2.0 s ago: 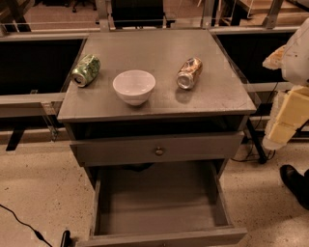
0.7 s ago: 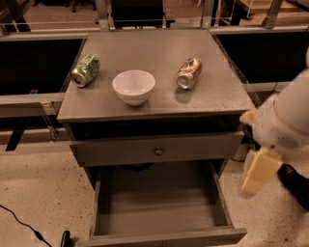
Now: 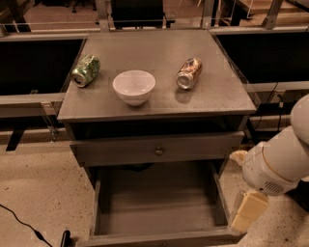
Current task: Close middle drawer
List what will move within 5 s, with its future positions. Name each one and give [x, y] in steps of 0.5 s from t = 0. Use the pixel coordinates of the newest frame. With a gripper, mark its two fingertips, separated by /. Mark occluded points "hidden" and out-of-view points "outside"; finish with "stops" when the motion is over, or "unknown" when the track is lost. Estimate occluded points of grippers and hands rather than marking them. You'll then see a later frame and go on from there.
robot gripper: [231, 156]/[235, 232] [228, 160]/[236, 235] [224, 178]/[244, 245] [223, 185]/[250, 245] [223, 189]/[251, 245] [225, 196]/[249, 245] [226, 206]/[246, 245] [223, 212]/[235, 245] [219, 222]/[226, 245] [215, 233]/[217, 245] [204, 244]/[205, 245]

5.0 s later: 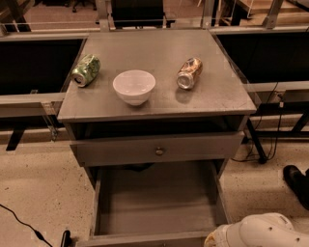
grey wooden drawer with knob: [159, 203] [159, 203] [159, 203] [159, 203] [159, 203] [159, 199] [158, 193] [158, 192] [158, 191] stops
robot gripper: [204, 244]/[205, 245] [198, 245]/[199, 245] [196, 245]/[196, 245] [195, 245]/[196, 245] [192, 245]/[194, 245] [190, 238]/[198, 245] [190, 228]/[200, 245] [190, 231]/[195, 244] [190, 230]/[193, 239] [191, 226]/[193, 233] [191, 223]/[192, 227]

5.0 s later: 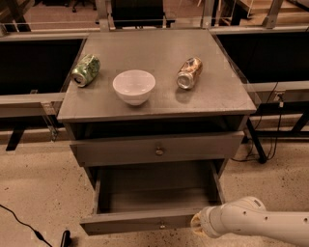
grey wooden drawer with knob: [158, 189] [158, 188] [157, 181] [157, 181] [157, 181] [157, 180] [157, 180] [157, 180] [157, 180] [157, 179] [156, 175]
robot gripper: [191, 223]/[192, 227] [190, 221]/[196, 237] [187, 207]/[203, 245] [188, 207]/[201, 243] [191, 209]/[196, 233] [195, 209]/[198, 223] [199, 209]/[199, 213] [199, 209]/[199, 213] [199, 209]/[199, 213] [198, 206]/[203, 228] [198, 201]/[207, 238]

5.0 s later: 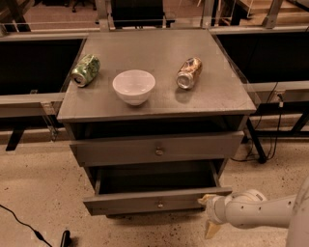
robot gripper: [198, 201]/[207, 238] [198, 200]/[205, 237] [192, 207]/[195, 227] [189, 212]/[188, 218] [194, 207]/[194, 211] [199, 203]/[199, 206] [200, 202]/[200, 205] [200, 201]/[201, 208] [200, 199]/[203, 220] [202, 195]/[205, 229] [201, 195]/[204, 227]

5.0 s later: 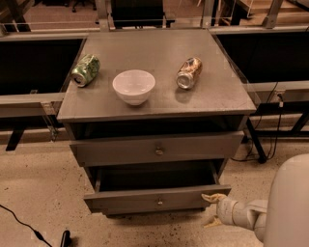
robot gripper: [201, 195]/[204, 227] [199, 197]/[199, 216] [194, 203]/[194, 206] [192, 201]/[192, 204] [191, 201]/[191, 204] [190, 201]/[190, 204] [189, 202]/[189, 205] [186, 204]/[186, 206] [185, 206]/[185, 208] stops

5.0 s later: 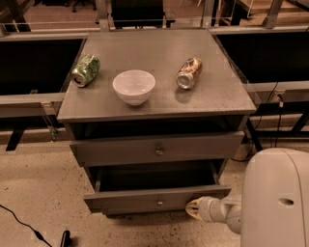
robot gripper: [186, 207]/[186, 210] [186, 208]/[186, 211] [185, 208]/[186, 211] [185, 208]/[185, 211] [185, 208]/[185, 212] [185, 208]/[185, 212] [186, 208]/[186, 211] [187, 208]/[187, 212] [186, 209]/[186, 212] [186, 210]/[187, 214] [188, 215]/[189, 219]

